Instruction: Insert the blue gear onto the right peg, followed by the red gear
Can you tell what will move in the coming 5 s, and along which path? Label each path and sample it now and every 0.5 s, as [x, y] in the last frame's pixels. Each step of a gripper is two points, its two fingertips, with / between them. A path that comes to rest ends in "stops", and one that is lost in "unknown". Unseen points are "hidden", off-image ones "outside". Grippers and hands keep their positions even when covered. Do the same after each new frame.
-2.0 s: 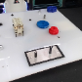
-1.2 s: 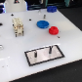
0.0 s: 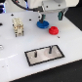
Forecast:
blue gear: [43, 24] [43, 24] [43, 24] [44, 25] [47, 24] [48, 23] [50, 20] [52, 20] [54, 25] [56, 34] [55, 43]
gripper: [38, 23]/[56, 22] [36, 23]/[54, 21] [33, 27]/[51, 26] [34, 30]/[51, 28] [36, 29]/[49, 28] [39, 26]/[50, 25] [40, 23]/[53, 21] [41, 21]/[56, 20] [42, 24]/[59, 23] [42, 36]/[61, 34] [40, 48]/[59, 46]

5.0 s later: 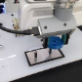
blue gear: [55, 43] [52, 47] [51, 50] [51, 51] [50, 51] stops
gripper: [40, 48]/[59, 46] [36, 54]/[55, 52] [36, 57]/[54, 55] [36, 61]/[54, 59] [34, 56]/[60, 52] [35, 42]/[62, 39] [38, 32]/[61, 30] [43, 30]/[63, 29] [44, 36]/[63, 34] [43, 38]/[62, 36] [43, 38]/[61, 36]

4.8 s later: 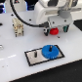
red gear: [54, 30] [56, 30] [59, 27] [60, 25] [59, 25] [56, 30] [56, 38] [56, 45] [55, 46] [53, 46] [52, 47]
gripper: [43, 38]/[62, 36] [46, 37]/[59, 36] [51, 34]/[59, 33] [54, 28]/[63, 27] [50, 28]/[61, 28] [46, 33]/[58, 32] [45, 44]/[59, 42] [44, 52]/[57, 50] [44, 53]/[57, 51] [43, 50]/[56, 49] [39, 55]/[52, 54]

